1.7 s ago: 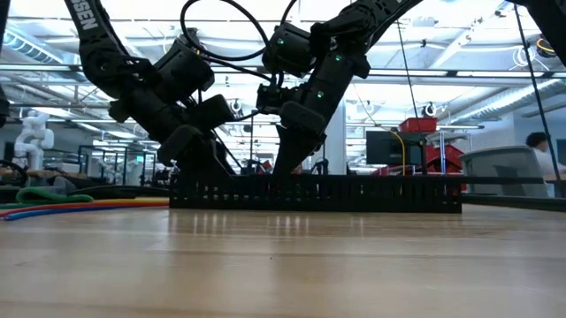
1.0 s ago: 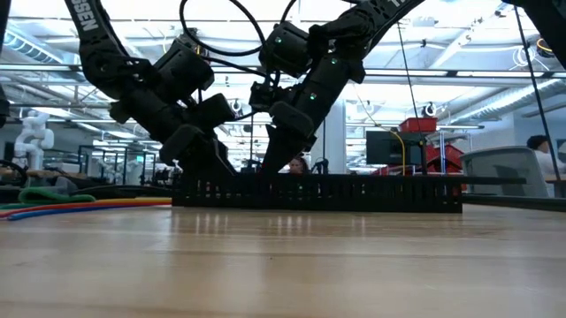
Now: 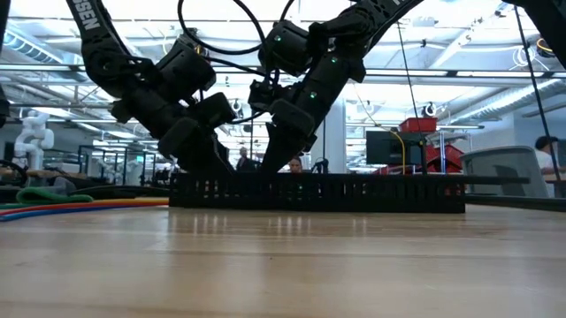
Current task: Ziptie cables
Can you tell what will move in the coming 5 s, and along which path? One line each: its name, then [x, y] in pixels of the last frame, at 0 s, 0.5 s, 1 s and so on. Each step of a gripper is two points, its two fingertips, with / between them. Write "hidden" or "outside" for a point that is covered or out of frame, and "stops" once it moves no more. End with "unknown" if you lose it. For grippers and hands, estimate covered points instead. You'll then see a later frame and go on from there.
black duct cover: [378, 178] [378, 178] [378, 178] [378, 178] [378, 178] [378, 178] [373, 178] [369, 177] [366, 177] stops
robot's left gripper: [246, 189]/[239, 188] [249, 173]/[240, 166] [230, 167]/[215, 163] [224, 195]/[213, 195] [233, 191]/[223, 190] [232, 191]/[225, 190] [231, 190]/[225, 189] [235, 186]/[231, 186] [236, 186]/[231, 185] [237, 186]/[229, 184] [232, 182]/[222, 192]
robot's right gripper: [258, 177]/[263, 179] [258, 181]/[264, 182] [259, 182]/[264, 184] [259, 183]/[264, 184] [259, 183]/[264, 184] [258, 183]/[264, 184] [258, 183]/[263, 184] [245, 177]/[252, 178] stops

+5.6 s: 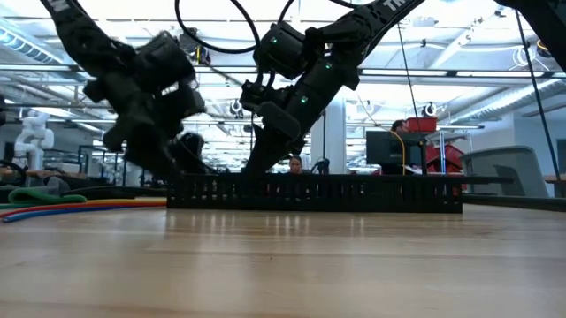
black duct cover: [364, 178] [364, 178] [365, 178] [366, 178] [366, 178] [366, 178] [365, 178] [356, 178] [351, 178] stops
robot's left gripper: [210, 183]/[186, 183] [213, 191]/[195, 191] [217, 188]/[202, 185] [217, 187]/[206, 184] [220, 192]/[211, 187] [216, 188]/[206, 182] [216, 186]/[210, 182] [221, 182]/[215, 178] [219, 184]/[214, 181] [218, 185]/[211, 183] [217, 188]/[208, 186]
robot's right gripper: [243, 179]/[250, 181] [244, 179]/[251, 181] [244, 179]/[251, 181] [244, 180]/[251, 181] [244, 180]/[251, 181] [245, 180]/[251, 181] [244, 179]/[251, 181] [231, 170]/[239, 173] [229, 182]/[238, 183] stops

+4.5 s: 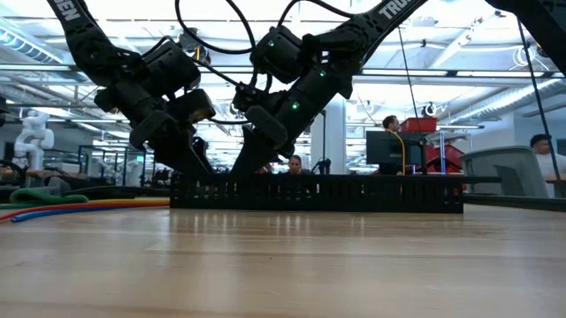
robot's left gripper: [218, 185]/[211, 183] [216, 188]/[207, 186] [177, 189]/[154, 186] [188, 160]/[172, 160] [191, 163]/[176, 163] [195, 158]/[175, 145] [211, 171]/[188, 170] [210, 184]/[192, 181] [208, 188]/[193, 186] [215, 186]/[201, 183] [212, 186]/[202, 183]

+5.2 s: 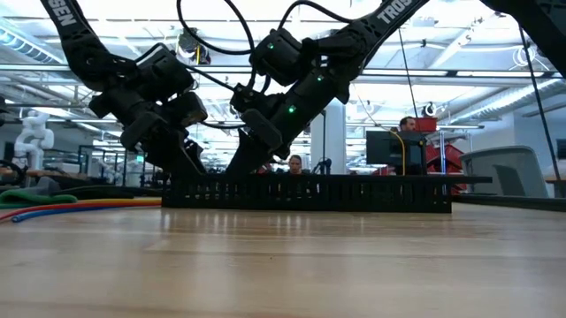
black slotted cable duct: [307, 193] [306, 193] [304, 193] [302, 193] [302, 192] [306, 193] [315, 193] [330, 193] [339, 193] stops
black duct cover: [344, 178] [341, 178] [338, 178] [335, 177] [334, 176] [339, 177] [349, 177] [366, 178] [375, 178] stops
red cable: [160, 203] [161, 203] [160, 203] [158, 202] [158, 202] [163, 203] [169, 203] [180, 204] stops
blue cable: [168, 204] [169, 204] [167, 204] [165, 203] [166, 203] [171, 204] [177, 204] [188, 205] stops
yellow cable: [200, 201] [201, 201] [199, 201] [197, 200] [197, 199] [202, 201] [210, 201] [221, 201] stops
green cable: [34, 200] [34, 200] [34, 200] [32, 200] [30, 201] [30, 201] [36, 201] [47, 201] stops
robot's left gripper: [210, 188]/[201, 184] [213, 185]/[205, 182] [214, 184]/[207, 180] [215, 188]/[204, 182] [209, 173]/[195, 164] [211, 149]/[196, 132] [202, 150]/[185, 131] [202, 150]/[186, 132] [202, 150]/[186, 132] [195, 157]/[179, 139] [195, 158]/[179, 141]
robot's right gripper: [224, 180]/[233, 180] [220, 176]/[229, 176] [220, 176]/[229, 176] [219, 178]/[228, 178] [215, 173]/[224, 173] [222, 181]/[230, 180] [237, 186]/[243, 185] [250, 191]/[258, 193] [249, 184]/[257, 186] [242, 167]/[249, 173] [237, 165]/[245, 172]

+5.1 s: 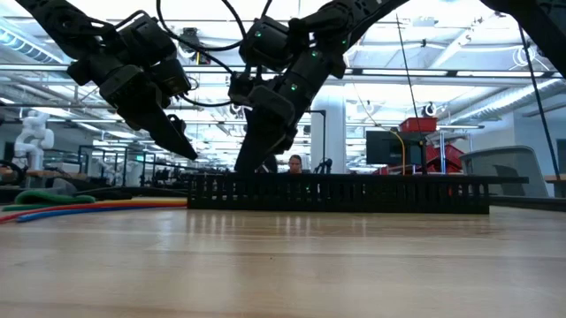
robot's left gripper: [195, 158]/[179, 141] [195, 157]/[179, 140] [195, 158]/[179, 141] [195, 160]/[186, 148] [201, 165]/[186, 149] [220, 179]/[205, 169] [230, 179]/[213, 175] [229, 180]/[216, 179] [229, 193]/[218, 197] [232, 184]/[222, 184] [227, 188]/[217, 187]

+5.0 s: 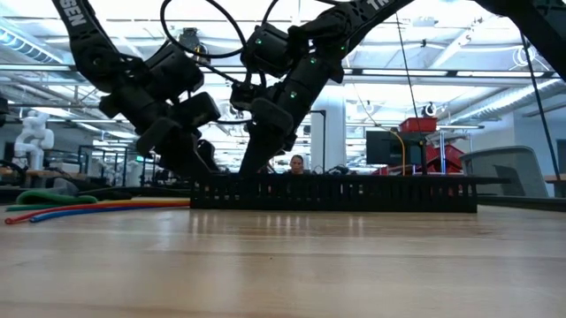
black duct cover: [365, 178] [359, 176] [358, 175] [357, 174] [349, 172] [348, 173] [346, 173] [347, 177] stops
robot's left gripper: [227, 188]/[217, 187] [224, 191]/[213, 190] [225, 189]/[215, 188] [225, 189]/[217, 189] [232, 181]/[226, 181] [234, 180]/[228, 179] [233, 182]/[226, 179] [237, 158]/[223, 155] [210, 171]/[200, 157] [210, 170]/[207, 154] [213, 177]/[208, 170]
robot's right gripper: [239, 174]/[245, 176] [230, 167]/[235, 171] [236, 171]/[241, 174] [235, 170]/[240, 173] [222, 161]/[228, 165] [222, 161]/[228, 165] [223, 167]/[228, 170] [228, 185]/[233, 187] stops

